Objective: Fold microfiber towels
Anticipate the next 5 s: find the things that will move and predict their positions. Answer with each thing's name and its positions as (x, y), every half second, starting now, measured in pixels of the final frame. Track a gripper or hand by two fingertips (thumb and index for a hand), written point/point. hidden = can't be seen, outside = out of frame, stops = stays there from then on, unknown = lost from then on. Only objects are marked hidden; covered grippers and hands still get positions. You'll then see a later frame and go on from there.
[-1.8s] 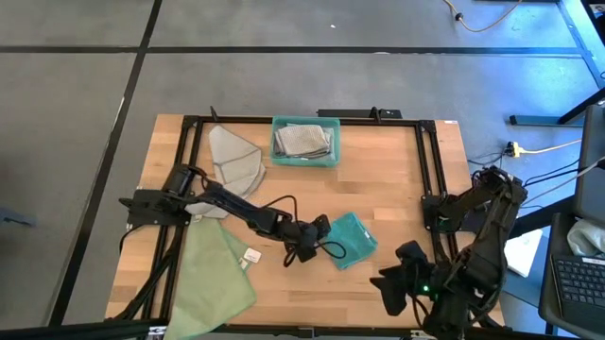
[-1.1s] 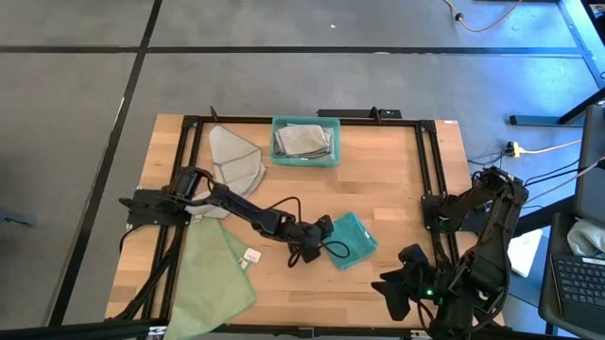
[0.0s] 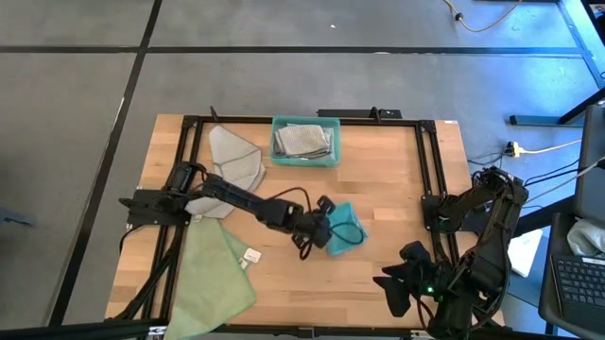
teal microfiber towel: (343, 229) (326, 183) (306, 156) (299, 147) (297, 141) stops
operator's hand: outside outside outside outside (261, 325)/(251, 309) (260, 322)/(250, 307) (261, 322)/(250, 304) (264, 325)/(254, 306) (279, 319)/(268, 297) (277, 335)/(265, 318) outside
robot's left gripper: (328, 223)/(328, 223) (323, 173)/(323, 173) (299, 148)/(299, 148) (296, 134)/(296, 134) (293, 121)/(293, 121) (289, 129)/(289, 130) (288, 122)/(290, 128) (293, 118)/(295, 128) (299, 118)/(302, 130) (296, 141)/(300, 152) (308, 121)/(312, 132)
robot's right gripper: (374, 279)/(383, 271) (375, 265)/(383, 256) (369, 253)/(379, 245) (360, 236)/(371, 229) (352, 227)/(363, 222) (350, 224)/(362, 220) (350, 226)/(361, 221) (349, 227)/(361, 221) (350, 234)/(361, 227) stops

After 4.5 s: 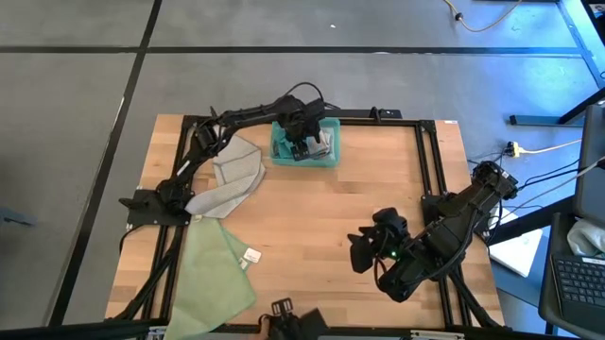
robot's left gripper: (296, 141)/(300, 152) (308, 121)/(312, 132) (300, 107)/(304, 118) (263, 106)/(269, 118) (252, 118)/(257, 132) (252, 128)/(258, 138) (266, 150)/(275, 160) (268, 141)/(276, 150) (260, 139)/(268, 149) (238, 142)/(248, 153) (225, 182)/(230, 188)
robot's right gripper: (349, 236)/(359, 230) (349, 236)/(360, 230) (341, 216)/(353, 208) (297, 152)/(300, 147) (298, 146)/(300, 144) (303, 146)/(304, 146) (312, 138)/(312, 138) (304, 148)/(304, 148) (309, 146)/(309, 146) (298, 131)/(298, 130) (317, 139)/(317, 138)

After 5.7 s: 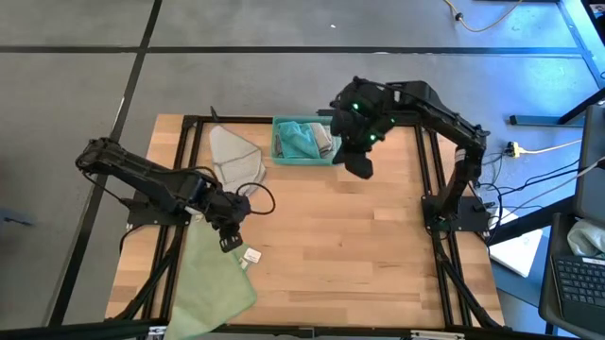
light green microfiber towel: (212, 278) (212, 278) (212, 278) (212, 278) (212, 278) (231, 275) (256, 273) (281, 270) (309, 237) (315, 220) (315, 217)
grey microfiber towel: (230, 174) (230, 174) (230, 174) (230, 174) (230, 174) (232, 174) (236, 175) (239, 176) (245, 178) stops
robot's left gripper: (238, 235)/(238, 235) (232, 237)/(232, 238) (237, 242)/(236, 243) (242, 239)/(238, 246) (241, 243)/(238, 250) (235, 251)/(233, 257) (251, 254)/(251, 254) (291, 237)/(291, 237) (310, 199)/(310, 199) (314, 190)/(314, 192) (276, 178)/(277, 184)
robot's right gripper: (333, 165)/(333, 164) (341, 191)/(341, 190) (350, 231)/(350, 230) (360, 250)/(360, 249) (365, 251)/(366, 250) (364, 247)/(365, 246) (363, 241)/(363, 240) (359, 240)/(359, 239) (358, 243)/(358, 242) (360, 239)/(360, 238) (357, 246)/(357, 245)

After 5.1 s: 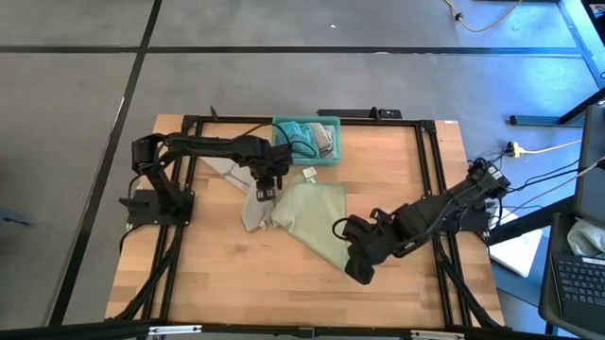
light green microfiber towel: (315, 216) (313, 215) (310, 214) (308, 214) (307, 214) (307, 214) (307, 214) (307, 214) (307, 214) (305, 216) (304, 221)
grey microfiber towel: (247, 179) (239, 172) (232, 164) (228, 156) stops
robot's left gripper: (268, 179)/(269, 185) (257, 196)/(258, 202) (233, 173)/(235, 178) (233, 162)/(236, 167) (254, 172)/(257, 176) (259, 192)/(261, 196) (262, 200)/(265, 203) stops
robot's right gripper: (355, 250)/(355, 249) (348, 254)/(348, 253) (349, 257)/(350, 256) (346, 248)/(346, 248) (327, 195)/(331, 191) (334, 189)/(339, 184) (340, 186)/(345, 181) (339, 194)/(346, 188) (336, 196)/(339, 193) (321, 207)/(321, 207) (296, 265)/(296, 265)

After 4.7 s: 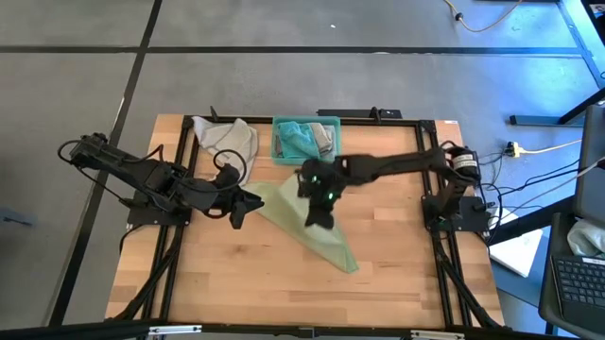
light green microfiber towel: (303, 217) (304, 224) (304, 230) (304, 237) (304, 237) (304, 240) (303, 244) (310, 246) (334, 248) (344, 249) (344, 249)
robot's left gripper: (262, 200)/(264, 204) (262, 202)/(264, 207) (262, 204)/(264, 209) (260, 204)/(262, 209) (261, 204)/(263, 209) (261, 204)/(263, 210) (261, 204)/(263, 210) (261, 204)/(263, 210) (262, 199)/(264, 205) (287, 205)/(290, 209) (300, 204)/(302, 208)
robot's right gripper: (307, 227)/(307, 227) (296, 280)/(296, 279) (288, 286)/(287, 282) (296, 292)/(293, 285) (289, 288)/(286, 280) (294, 289)/(294, 277) (322, 261)/(329, 245) (346, 263)/(352, 248) (381, 265)/(384, 251) (364, 257)/(371, 245) (364, 267)/(370, 255)

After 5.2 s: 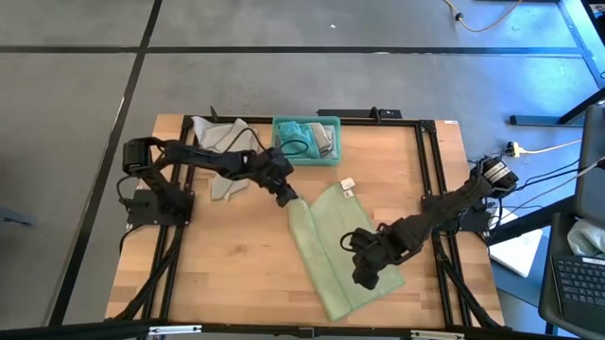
robot's left gripper: (296, 195)/(298, 199) (289, 197)/(292, 201) (292, 209)/(295, 214) (295, 220)/(297, 224) (294, 214)/(294, 220) (287, 200)/(287, 206) (289, 203)/(289, 212) (290, 207)/(290, 215) (295, 209)/(295, 216) (301, 212)/(301, 215) (289, 214)/(289, 214)
robot's right gripper: (362, 267)/(368, 255) (356, 268)/(362, 256) (353, 273)/(359, 261) (350, 270)/(357, 259) (351, 273)/(357, 261) (347, 273)/(354, 261) (348, 275)/(354, 263) (348, 276)/(354, 264) (348, 277)/(354, 265) (348, 277)/(354, 265) (350, 290)/(355, 279)

